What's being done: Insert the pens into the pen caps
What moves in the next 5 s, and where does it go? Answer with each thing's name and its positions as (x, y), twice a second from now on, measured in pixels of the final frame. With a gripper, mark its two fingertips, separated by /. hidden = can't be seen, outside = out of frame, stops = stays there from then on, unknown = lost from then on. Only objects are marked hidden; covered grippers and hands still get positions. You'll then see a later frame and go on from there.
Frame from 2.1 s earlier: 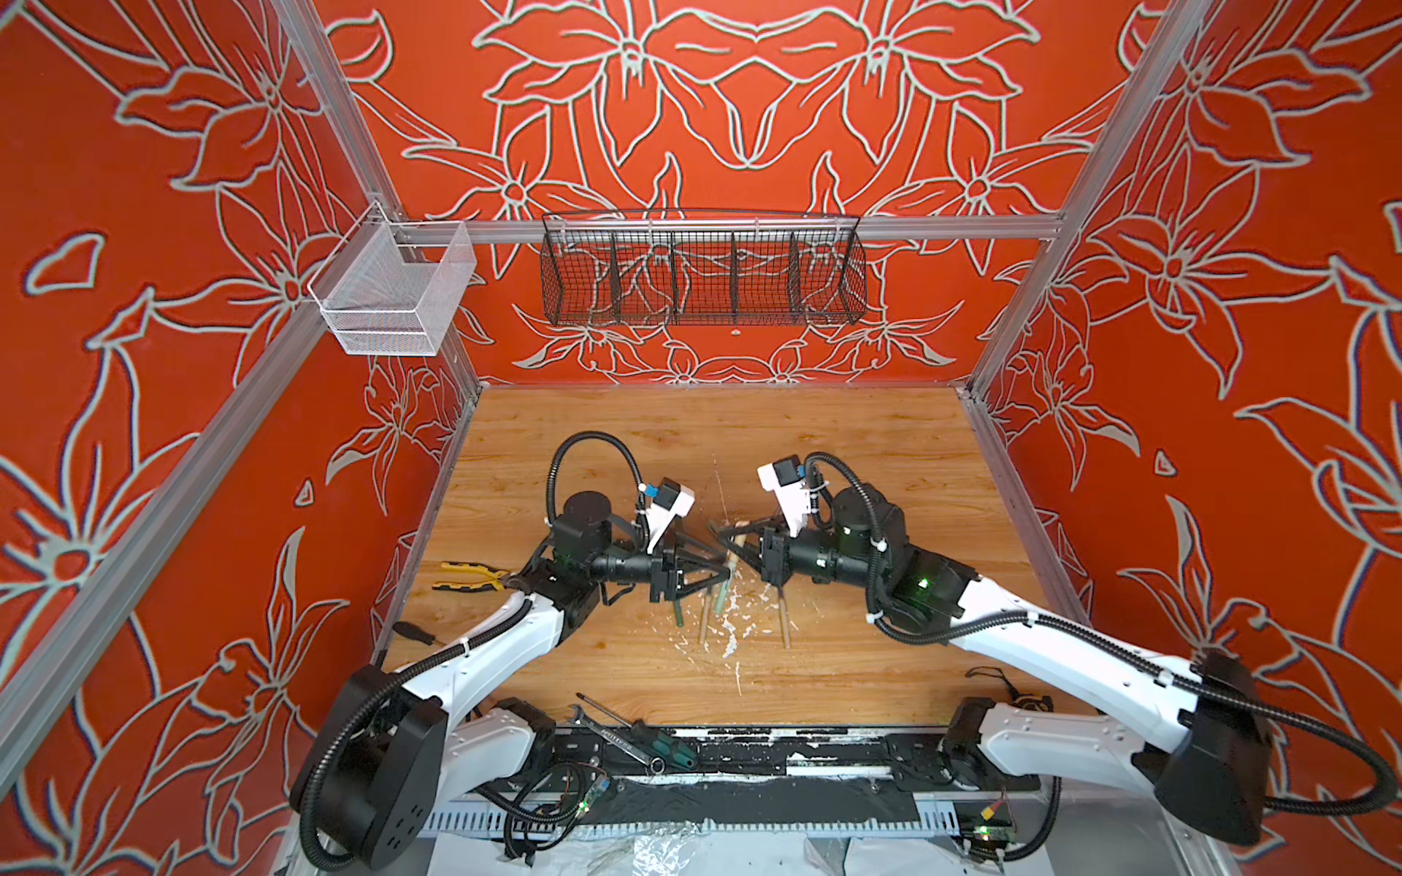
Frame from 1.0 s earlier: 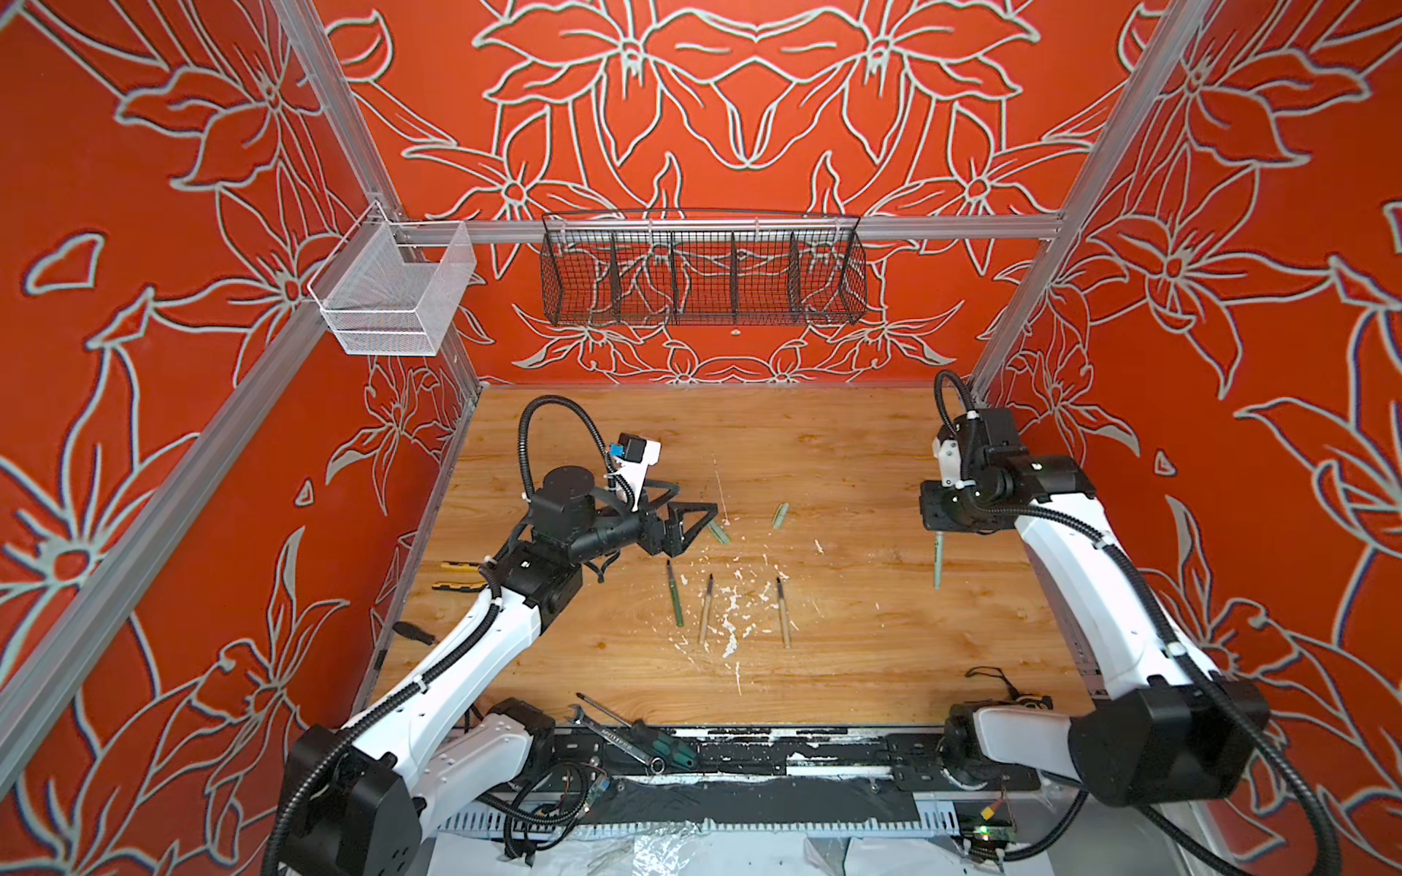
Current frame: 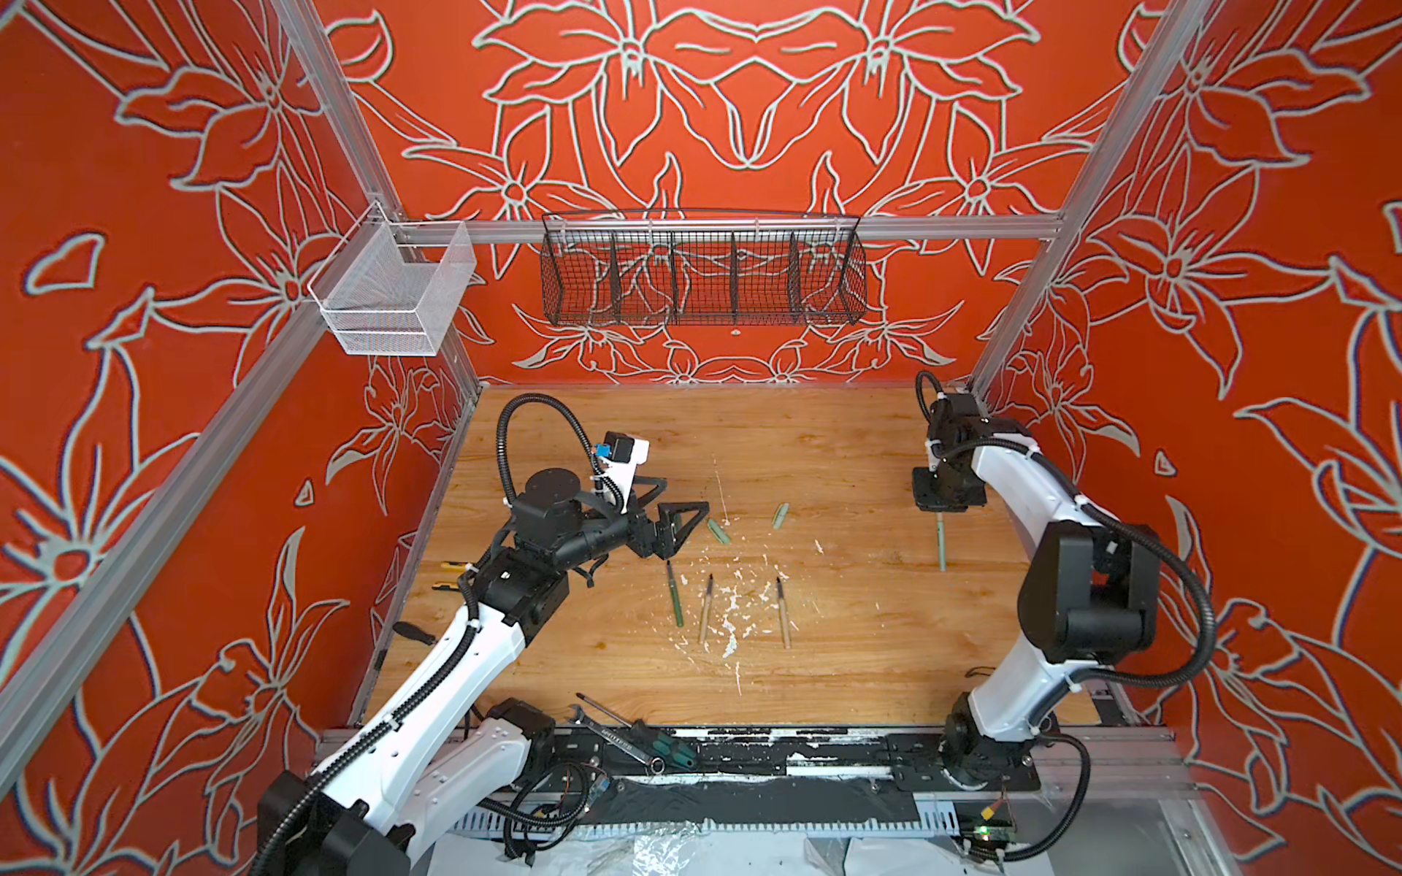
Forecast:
beige pen: (782, 611) (782, 611) (782, 611) (782, 611) (782, 611) (782, 611) (782, 611) (782, 611) (787, 605) (800, 596) (821, 597)
left gripper: (668, 482)/(710, 506) (669, 486)/(712, 509) (671, 488)/(713, 510) (665, 495)/(707, 518) (659, 500)/(700, 524) (657, 502)/(698, 525) (655, 504)/(697, 526) (653, 504)/(697, 526) (656, 510)/(699, 530) (664, 519)/(705, 537) (691, 533)/(730, 555)
right gripper: (933, 508)/(946, 508) (916, 500)/(929, 500) (908, 505)/(924, 505) (903, 493)/(929, 493) (875, 509)/(906, 508) (821, 567)/(849, 565) (771, 622)/(795, 618) (771, 620)/(787, 620) (777, 611)/(791, 610) (793, 602)/(806, 600) (814, 602)/(828, 601)

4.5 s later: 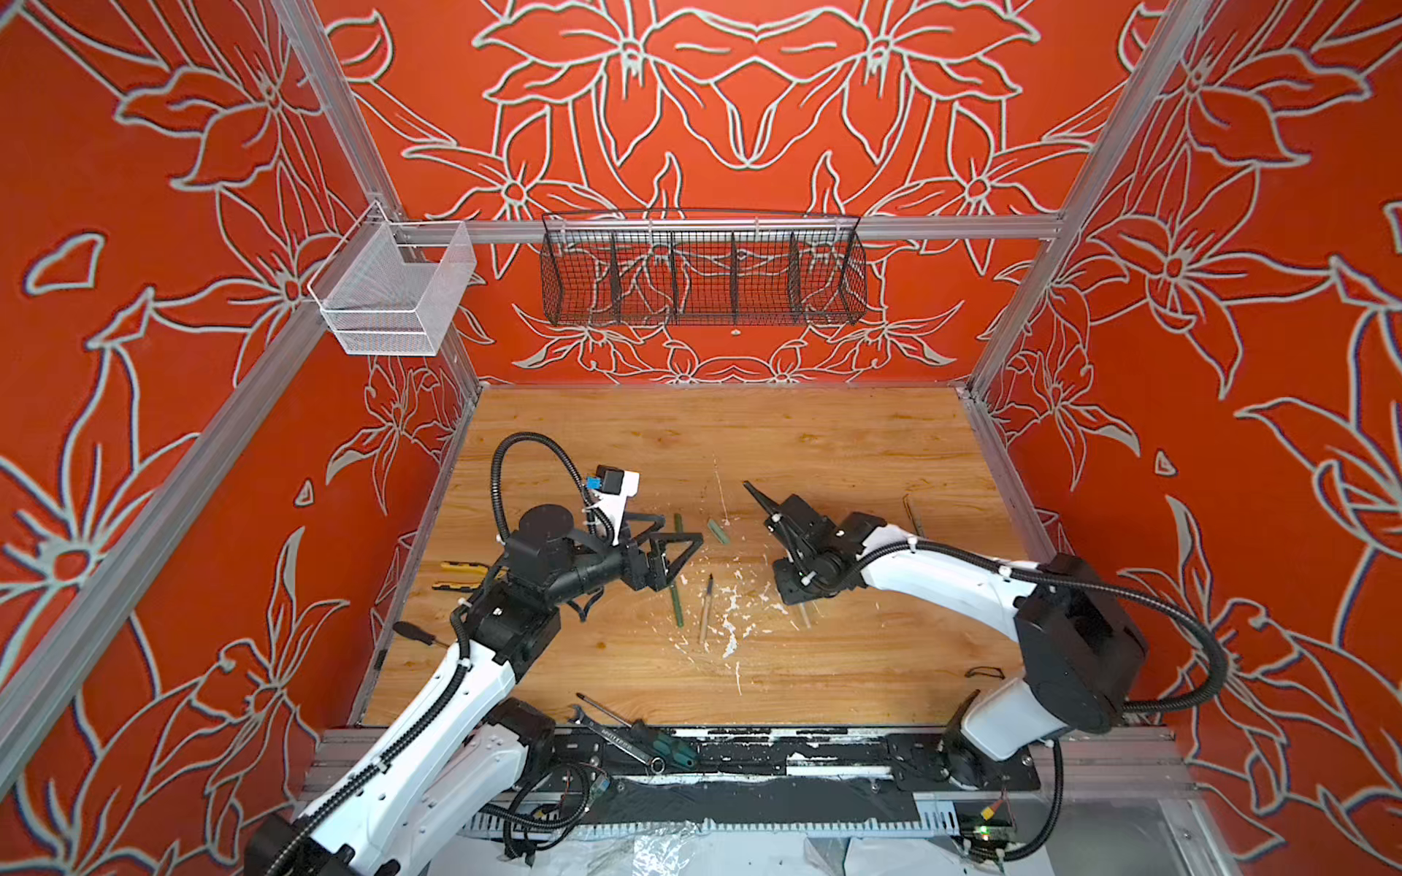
beige pen: (800, 596) (821, 597) stops
left gripper: (664, 519)/(705, 537) (691, 533)/(730, 555) (699, 537)/(740, 562) (686, 529)/(731, 558) stops
right gripper: (793, 602)/(806, 600) (814, 602)/(828, 601) (823, 603)/(838, 603) (804, 575)/(825, 575) (780, 529)/(803, 530) (773, 512)/(791, 514) (772, 509)/(786, 511) (769, 506)/(782, 508) (769, 506)/(782, 508) (770, 511)/(783, 513) (783, 526)/(796, 528)

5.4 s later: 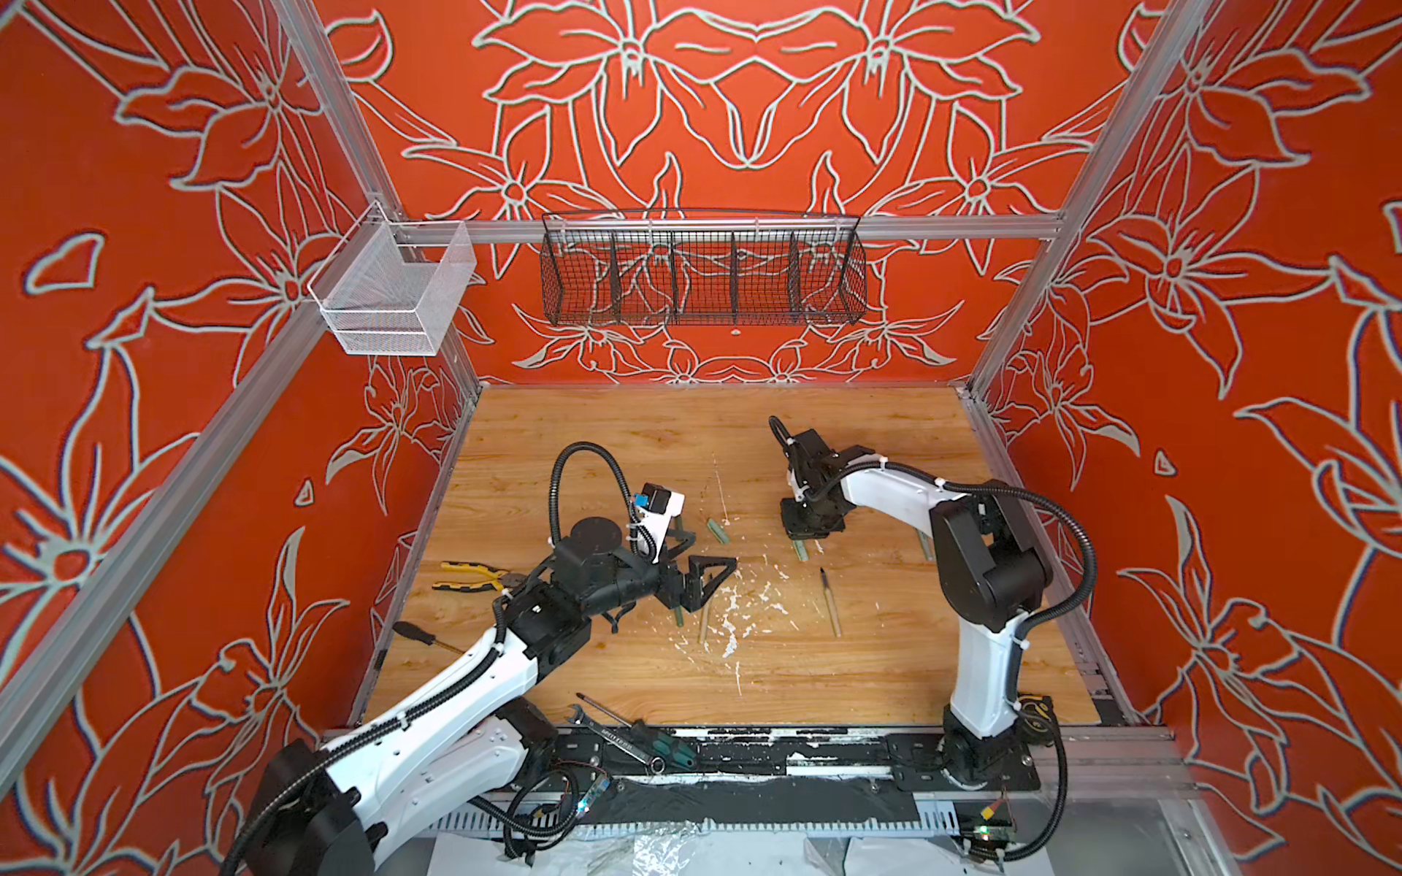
light green pen cap: (800, 545) (796, 544) (775, 541) (755, 540) (751, 538) (748, 537) (744, 536) (729, 525) (723, 521) stops
left gripper: (697, 537)/(738, 561) (713, 548)/(751, 570) (728, 550)/(762, 569) (740, 543)/(769, 560) (745, 543)/(768, 556) (748, 544)/(765, 555) (751, 544)/(757, 551) (740, 532)/(742, 538) stops
right gripper: (791, 537)/(804, 537) (789, 534)/(798, 536) (767, 527)/(771, 533) (749, 533)/(753, 540) (746, 536)/(751, 543) (745, 534)/(751, 546) (748, 534)/(759, 559) (771, 569)/(803, 601) (804, 589)/(827, 616) (837, 582)/(843, 626) (834, 574)/(843, 615)

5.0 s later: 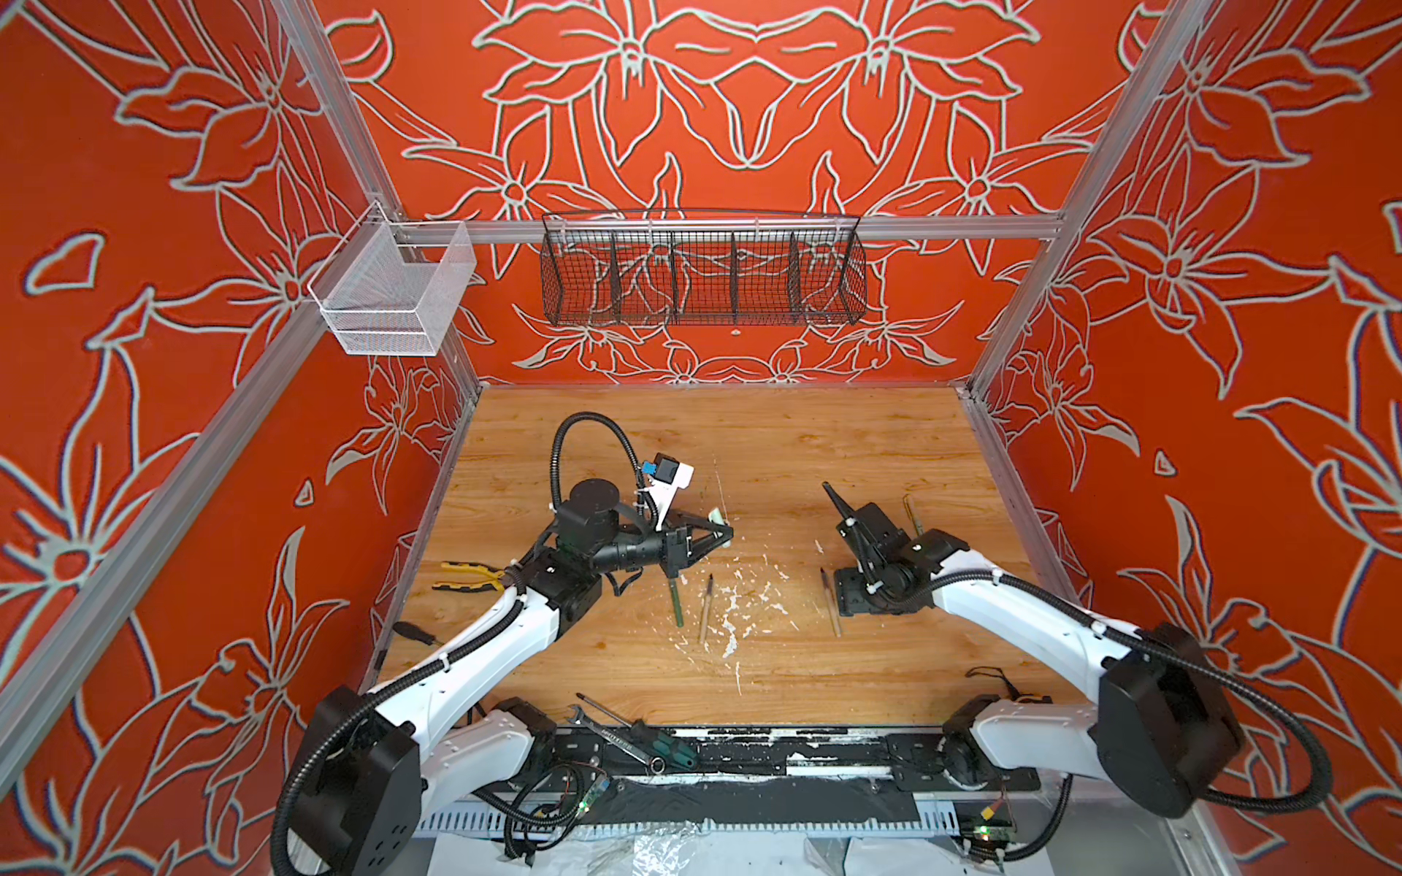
beige pen: (828, 602) (828, 602) (828, 602) (827, 602) (822, 603) (800, 604) (771, 591) (749, 598) (747, 589) stops
right gripper: (835, 574)/(843, 615) (823, 584)/(833, 614) (819, 602)/(835, 615) (817, 611)/(833, 611) (814, 611)/(827, 610) (794, 611)/(804, 614) (765, 587)/(769, 593) (745, 596)/(749, 602) (740, 589)/(745, 596) stops

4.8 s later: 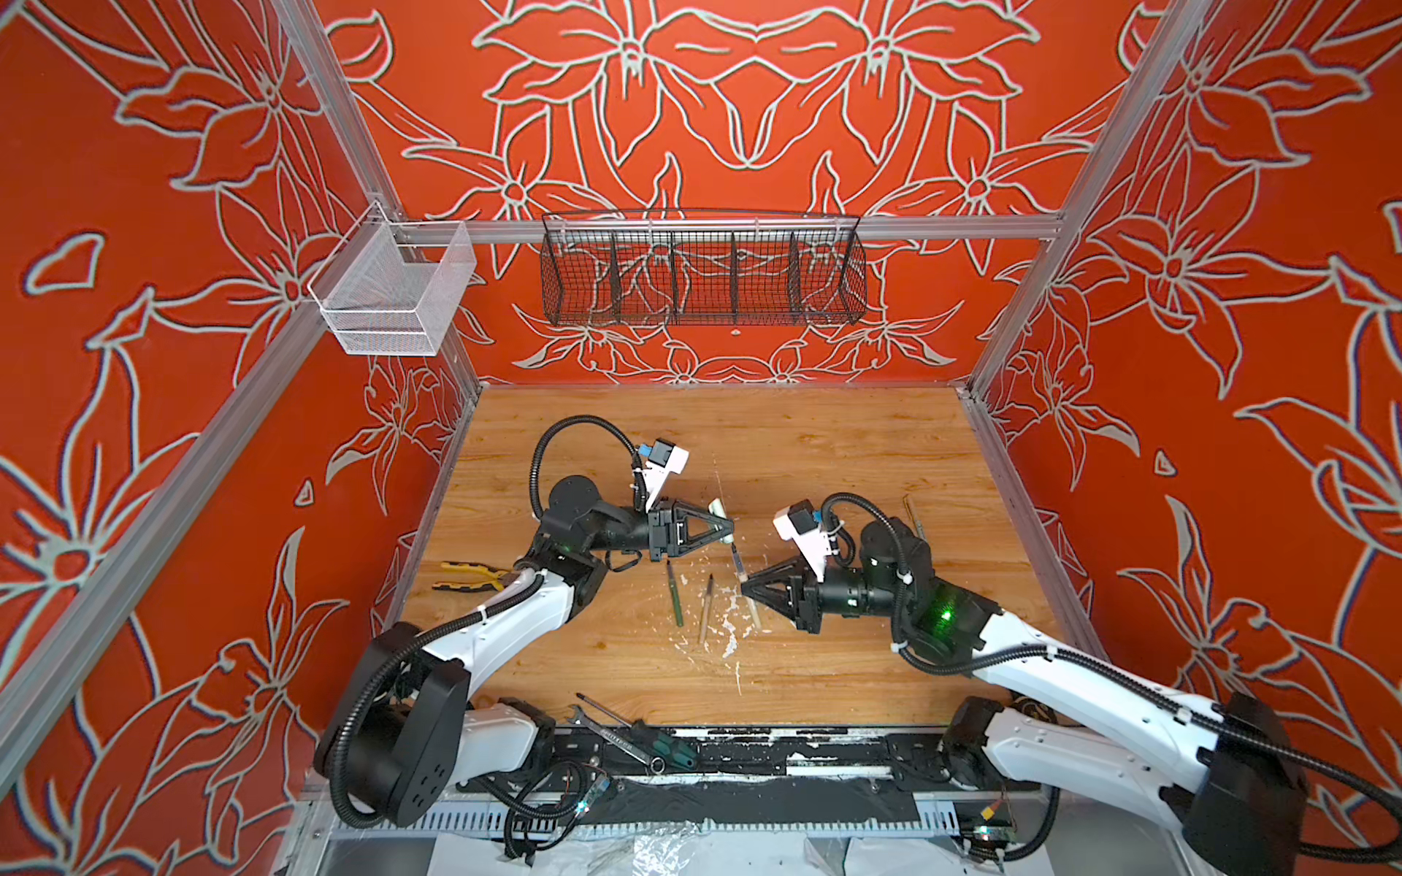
light green pen cap: (721, 517) (726, 524) (731, 532) (736, 540) (740, 541) (738, 534) stops
left gripper: (732, 521)/(734, 528) (737, 530)/(739, 536) (742, 539)/(744, 546) (748, 548)/(750, 555) stops

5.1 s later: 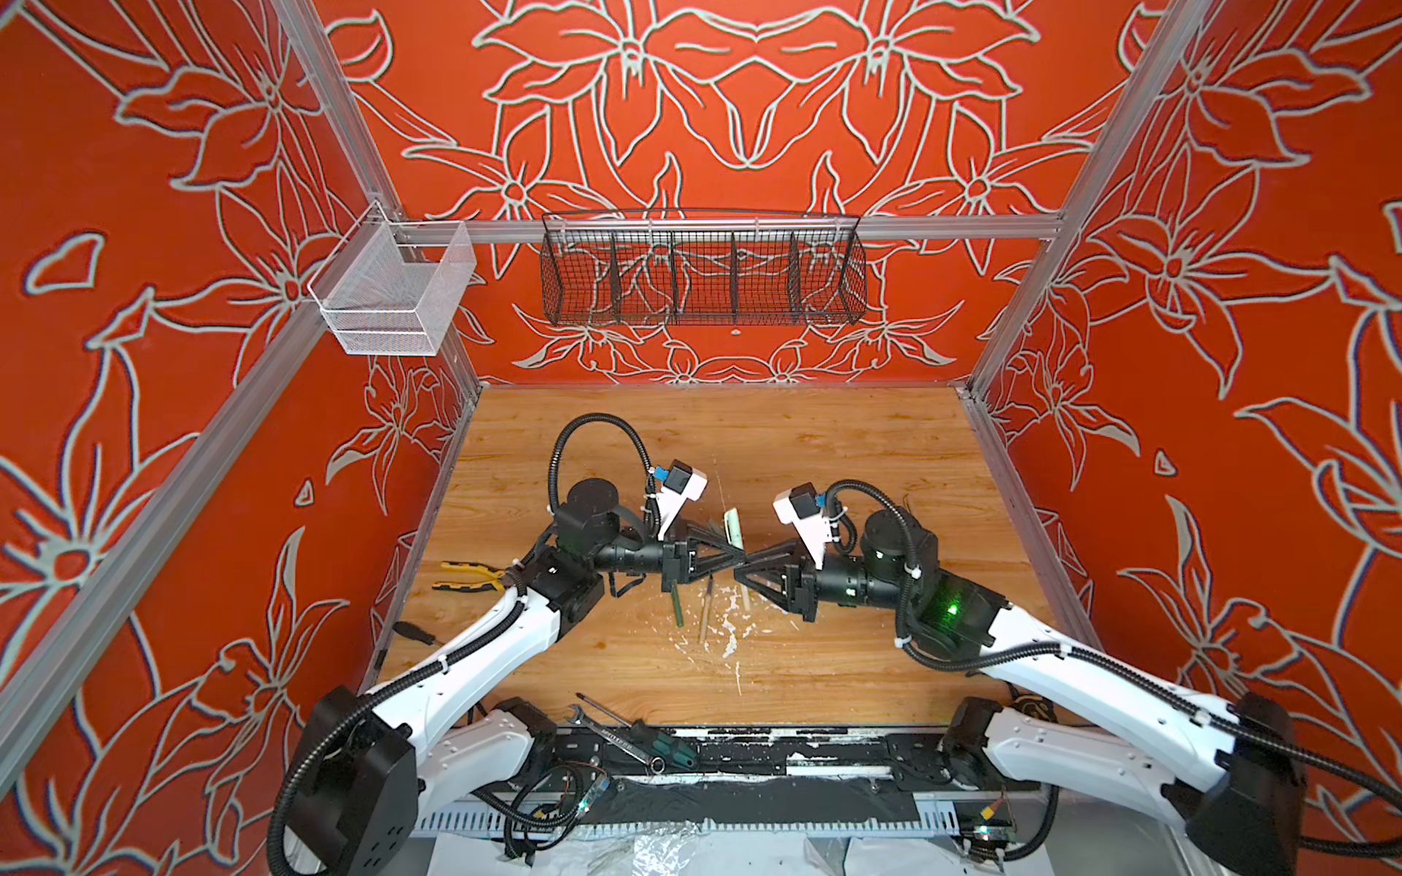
left gripper: (740, 550)/(745, 556) (738, 546)/(741, 552) (735, 542)/(738, 550) (725, 534)/(735, 558) (721, 530)/(734, 568) (717, 524)/(731, 559) (718, 525)/(729, 549) (725, 537)/(729, 546) (731, 542)/(733, 549) (736, 540)/(739, 548) (739, 533)/(741, 542)
right gripper: (734, 567)/(734, 578) (731, 567)/(727, 581) (728, 570)/(723, 581) (726, 572)/(725, 580) (729, 575)/(729, 582) (724, 586)/(724, 593) (718, 594)/(719, 601) (716, 597)/(717, 603) (720, 600)/(720, 606) (725, 596)/(725, 603) (726, 587)/(726, 594)

